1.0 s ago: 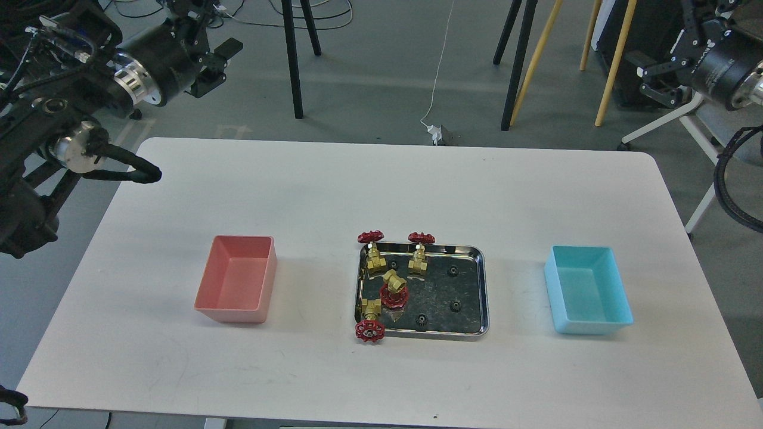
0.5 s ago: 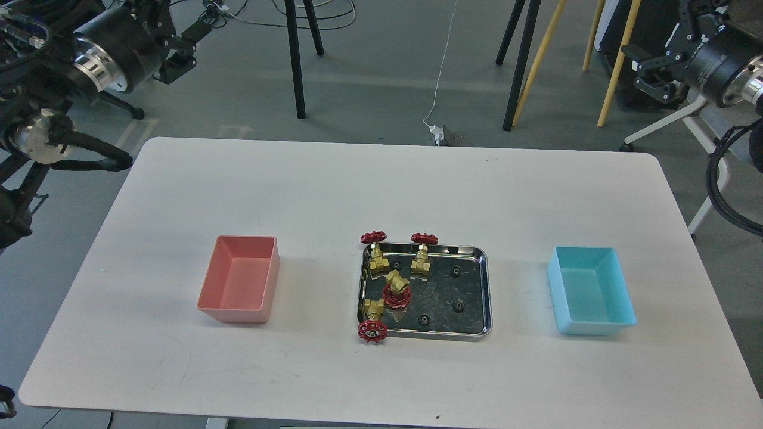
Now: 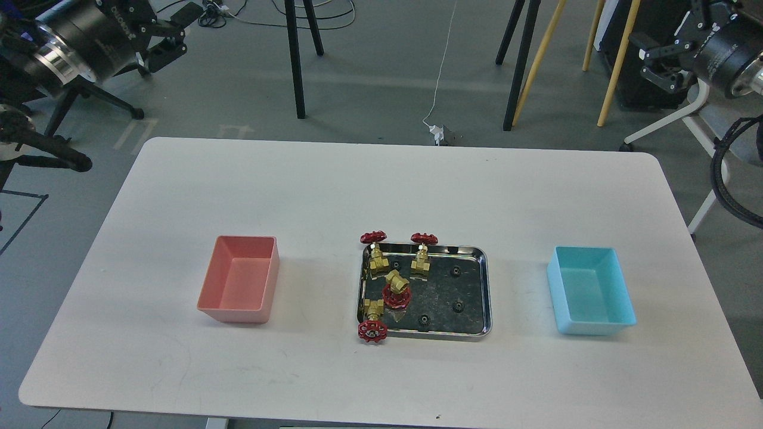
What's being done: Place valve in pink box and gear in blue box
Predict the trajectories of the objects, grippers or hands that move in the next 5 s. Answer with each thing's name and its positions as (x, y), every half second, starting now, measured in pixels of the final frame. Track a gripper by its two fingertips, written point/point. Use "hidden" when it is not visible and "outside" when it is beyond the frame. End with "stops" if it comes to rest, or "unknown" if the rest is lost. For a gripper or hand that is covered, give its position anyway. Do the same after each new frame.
brass valve with red handwheel: (396, 290) (396, 290) (396, 290) (396, 290) (396, 290) (396, 290) (410, 259) (335, 240) (260, 246) (230, 258) (240, 288)
robot's left gripper: outside/(198, 21) (316, 88)/(293, 110) (402, 233)/(370, 201) (411, 263)/(379, 234) (421, 286)/(389, 258) (409, 282)/(390, 266) (417, 275)/(411, 270) (332, 208)/(325, 204) (257, 229)/(249, 225) (234, 247)/(224, 242) (258, 242)/(219, 232)
robot's right gripper: outside/(632, 31) outside/(662, 4) outside outside outside outside outside outside outside outside outside

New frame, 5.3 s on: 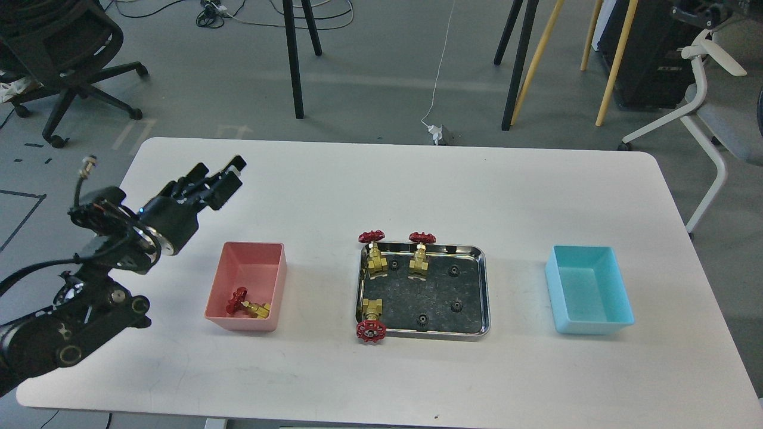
small black gear: (457, 306) (457, 306) hidden hidden hidden hidden hidden hidden hidden (589, 267) (587, 292)
robot's left gripper: (227, 150)/(194, 161) outside outside outside outside outside outside outside outside outside outside
robot's right gripper: outside (485, 135)/(523, 141) (437, 313)/(469, 285) (437, 315)/(462, 291) (443, 311)/(465, 287) (443, 310)/(458, 292) (444, 310)/(455, 296) (446, 307)/(450, 303) (485, 228)/(489, 226) (595, 267)/(602, 265) (558, 276)/(595, 266)

